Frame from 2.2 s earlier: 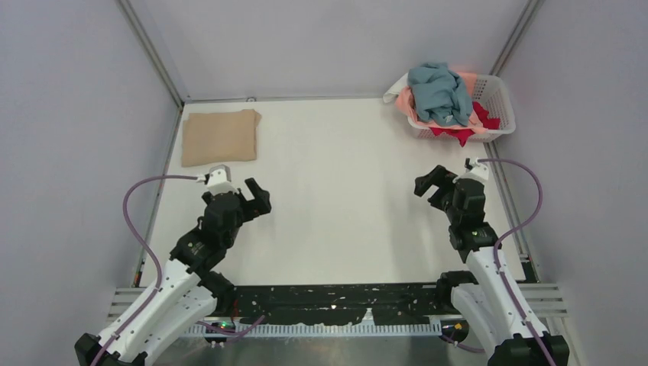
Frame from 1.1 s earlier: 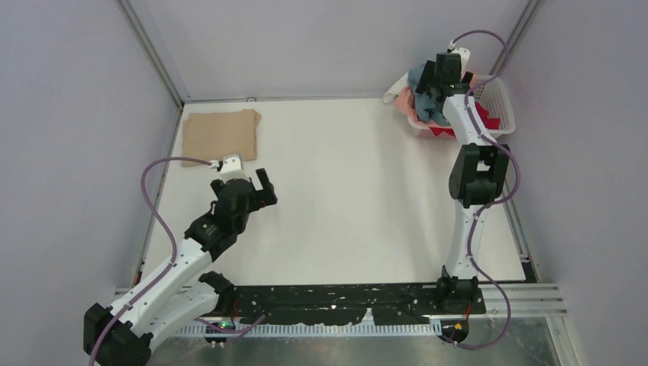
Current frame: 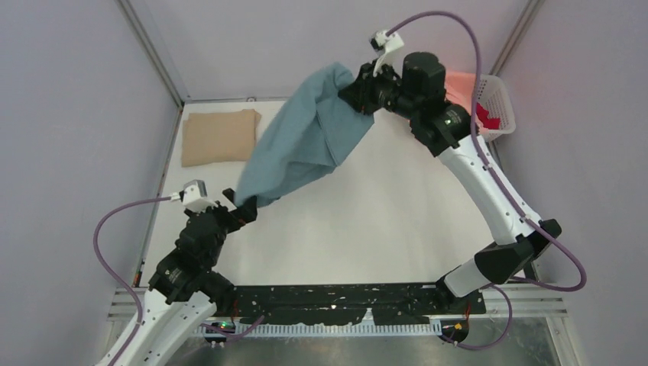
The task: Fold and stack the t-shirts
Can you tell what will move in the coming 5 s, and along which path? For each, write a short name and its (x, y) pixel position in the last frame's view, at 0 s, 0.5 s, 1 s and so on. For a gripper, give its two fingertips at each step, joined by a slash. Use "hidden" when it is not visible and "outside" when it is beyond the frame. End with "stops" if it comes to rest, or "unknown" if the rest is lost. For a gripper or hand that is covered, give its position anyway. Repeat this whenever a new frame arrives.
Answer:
blue-grey t-shirt: (305, 134) (337, 195) (337, 195) (337, 195) (339, 194) (341, 193) (347, 193) (356, 192) (359, 180) (358, 179) (355, 202)
robot's left gripper: (228, 206)/(254, 195) (228, 218)/(255, 205) (224, 232)/(245, 212) (224, 231)/(244, 210) (227, 231)/(247, 210) (249, 223)/(269, 205) (267, 211)/(288, 196) (280, 204)/(292, 198) (271, 182)/(272, 181) (203, 134)/(204, 134) (124, 165)/(125, 164)
robot's right gripper: (341, 91)/(345, 89) (381, 171)/(410, 170) (281, 231)/(302, 213) (282, 230)/(295, 221) (291, 223)/(292, 223) (364, 176)/(365, 176) (403, 182)/(405, 182) (437, 178)/(438, 178) (452, 162)/(453, 162) (515, 114)/(517, 115) (619, 138)/(622, 139)

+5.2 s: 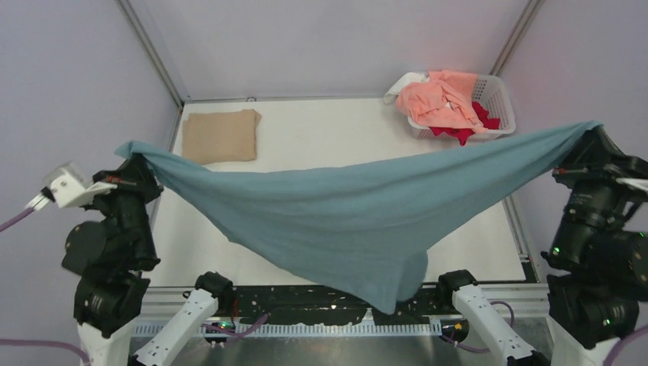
blue-grey t-shirt: (354, 209) (330, 209) (326, 211) (324, 210) (314, 204) (305, 199) (298, 194) (298, 192) (298, 191) (300, 186) (301, 183)
robot's left gripper: (138, 151)/(138, 150) (203, 136)/(231, 126) (263, 159)/(293, 155) (300, 224)/(327, 226) (278, 195)/(301, 183) (259, 163)/(282, 151) (285, 230)/(313, 239) (286, 272)/(306, 281) (290, 274)/(291, 274) (262, 222)/(263, 222) (223, 202)/(224, 202)
robot's right gripper: (591, 119)/(593, 120) (438, 150)/(449, 152) (422, 149)/(450, 158) (373, 178)/(397, 182) (341, 204)/(365, 206) (323, 222)/(344, 218) (394, 190)/(420, 198) (405, 190)/(431, 199) (408, 190)/(435, 200) (421, 202)/(449, 211) (410, 196)/(438, 203)

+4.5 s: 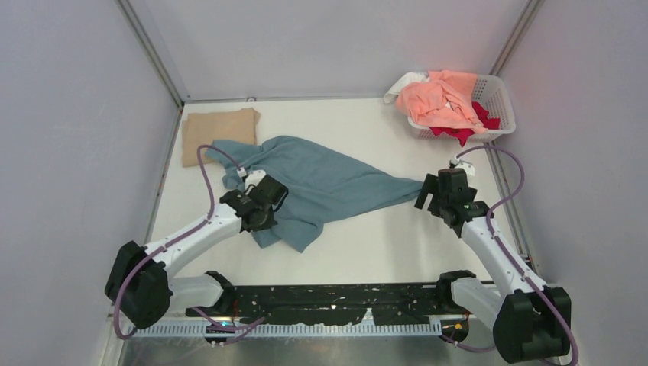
blue-grey t-shirt: (300, 186) (301, 183) (301, 183) (301, 183) (301, 183) (306, 173) (298, 168) (298, 202) (316, 227) (323, 217) (331, 215)
robot's left gripper: (263, 223)/(263, 223) (223, 203)/(224, 202) (224, 203)/(225, 203) (224, 203)/(225, 203) (224, 203)/(225, 203) (217, 169)/(218, 168) (136, 116)/(137, 116) (30, 151)/(31, 151) (102, 56)/(103, 56) (263, 123)/(264, 122) (266, 105)/(267, 104)
robot's right gripper: (421, 201)/(449, 211) (411, 196)/(439, 203) (402, 207)/(422, 215) (404, 205)/(415, 209) (406, 203)/(407, 204) (412, 157)/(413, 157) (462, 96)/(463, 96) (558, 132)/(560, 131) (518, 119)/(519, 120) (432, 174)/(433, 175) (424, 158)/(426, 159)

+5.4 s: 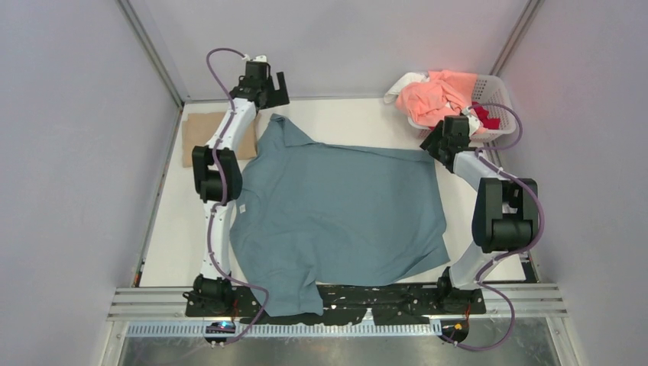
blue-grey t-shirt: (332, 214) (332, 214) (332, 214) (332, 214) (333, 213) (333, 212) (335, 210) (337, 204) (337, 199) stops
robot's left gripper: (261, 104)/(286, 99) (260, 126)/(285, 116) (272, 200)/(297, 191) (262, 206)/(288, 197) (256, 210)/(282, 201) (258, 204)/(285, 195) (265, 199)/(291, 191) (268, 179)/(293, 171) (269, 153)/(294, 147) (241, 225)/(268, 213) (228, 243)/(253, 227)
robot's right gripper: (424, 144)/(439, 155) (380, 149)/(403, 158) (369, 147)/(390, 159) (376, 137)/(396, 150) (372, 117)/(393, 128) (369, 141)/(393, 146) (397, 182)/(421, 191) (405, 162)/(427, 175) (415, 166)/(439, 178) (309, 240)/(326, 219) (295, 288)/(304, 266)

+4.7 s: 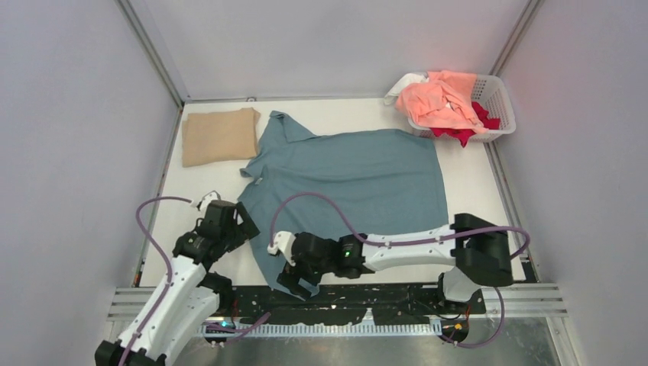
robot's left gripper: (229, 245)/(255, 229) (228, 246)/(254, 230) (230, 245)/(255, 229) (241, 242)/(266, 228) (263, 246)/(291, 245) (294, 265)/(318, 276) (306, 265)/(319, 271) (312, 263)/(319, 266) (297, 260)/(298, 260) (280, 270)/(280, 270) (272, 262)/(273, 262)
robot's right gripper: (293, 290)/(303, 262) (301, 277)/(308, 262) (303, 265)/(304, 264) (326, 234)/(329, 233) (339, 211)/(363, 206) (385, 200)/(413, 205) (404, 194)/(432, 204) (411, 194)/(438, 205) (424, 209)/(452, 224) (429, 228)/(454, 245) (437, 233)/(449, 241)

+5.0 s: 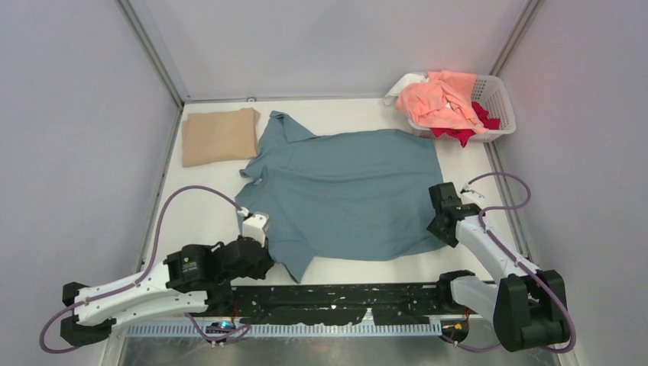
blue-grey t-shirt: (338, 196) (338, 196) (338, 196) (338, 196) (339, 195) (343, 185) (342, 180) stops
robot's left gripper: (272, 261)/(273, 262) (273, 261)/(274, 261) (275, 260)/(276, 260) (275, 261)/(276, 261) (273, 257)/(274, 257) (271, 216)/(271, 216) (277, 189)/(278, 189) (270, 188)/(270, 188) (274, 177)/(275, 177) (258, 157)/(285, 150) (271, 204)/(296, 194)
robot's right gripper: (438, 233)/(449, 240) (437, 242)/(446, 249) (435, 240)/(446, 248) (435, 238)/(443, 244) (441, 237)/(442, 238) (438, 218)/(439, 219) (437, 194)/(438, 194) (436, 177)/(437, 178) (437, 176)/(438, 177) (429, 162)/(448, 173) (404, 182)/(427, 195)

